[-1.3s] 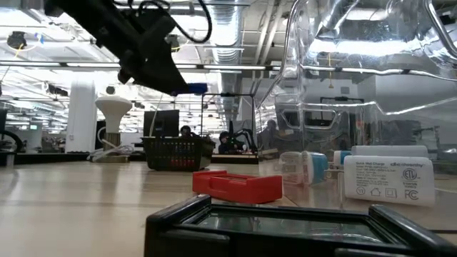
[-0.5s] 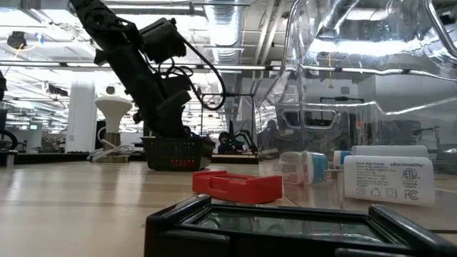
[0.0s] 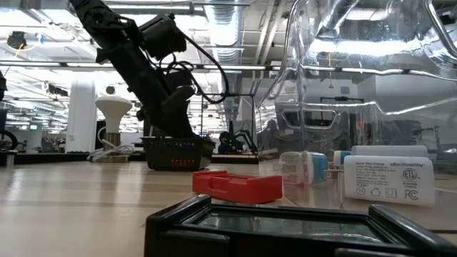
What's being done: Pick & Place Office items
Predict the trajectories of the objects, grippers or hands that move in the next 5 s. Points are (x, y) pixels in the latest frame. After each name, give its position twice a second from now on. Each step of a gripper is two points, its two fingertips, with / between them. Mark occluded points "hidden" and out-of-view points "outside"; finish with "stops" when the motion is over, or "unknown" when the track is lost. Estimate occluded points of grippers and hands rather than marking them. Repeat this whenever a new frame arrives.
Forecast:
red plastic case: (237, 186) (237, 186) (237, 186) (237, 186) (212, 177) (188, 168) (163, 158) (183, 86) (182, 119) (180, 144) (180, 146)
robot's left gripper: (182, 139)/(192, 139) (204, 80)/(188, 71) (214, 115)/(165, 113) (231, 160)/(184, 171) (247, 186)/(201, 202) (234, 194)/(218, 194) (168, 165)/(152, 159) (182, 90)/(182, 82) (185, 116)/(189, 112) (182, 145)/(186, 143) (182, 146)/(186, 144)

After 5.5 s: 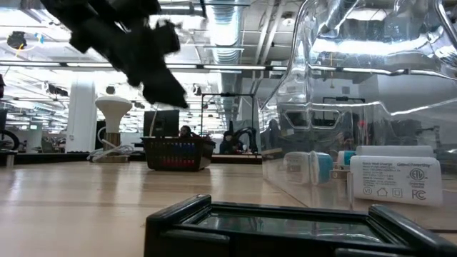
black device with screen: (293, 234) (293, 234) (293, 234) (293, 234) (303, 233) (311, 223) (252, 183) (192, 144) (167, 120) (181, 126) (180, 133)
robot's left gripper: (189, 109)/(186, 99) (75, 42)/outside (119, 136)/outside (223, 193)/(110, 248) (252, 222)/outside (237, 243)/outside (202, 235)/(161, 250) (139, 160)/(126, 158) (161, 115)/(165, 111) (173, 124)/(179, 122) (167, 132)/(172, 131)

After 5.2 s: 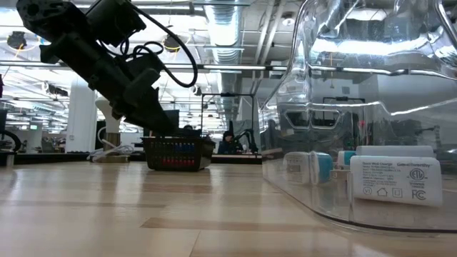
robot's left gripper: (167, 132)/(173, 131) (180, 117)/(186, 115) (185, 106)/(189, 100) (146, 71)/(144, 57) (123, 62)/(116, 50) (112, 56)/(104, 49) (115, 62)/(110, 56) (119, 61)/(114, 55) stops
robot's right gripper: outside outside outside outside outside outside outside outside outside outside/(308, 1) (350, 35)/(339, 53)

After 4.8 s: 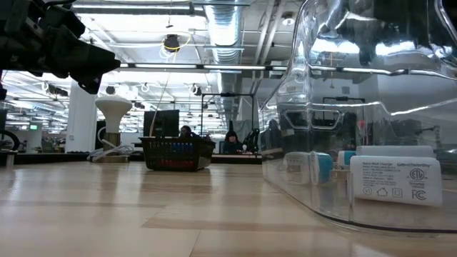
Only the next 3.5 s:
robot's right gripper: (342, 20)/(331, 39) (357, 57)/(346, 74) (356, 72)/(348, 86) (356, 78)/(347, 91) stops

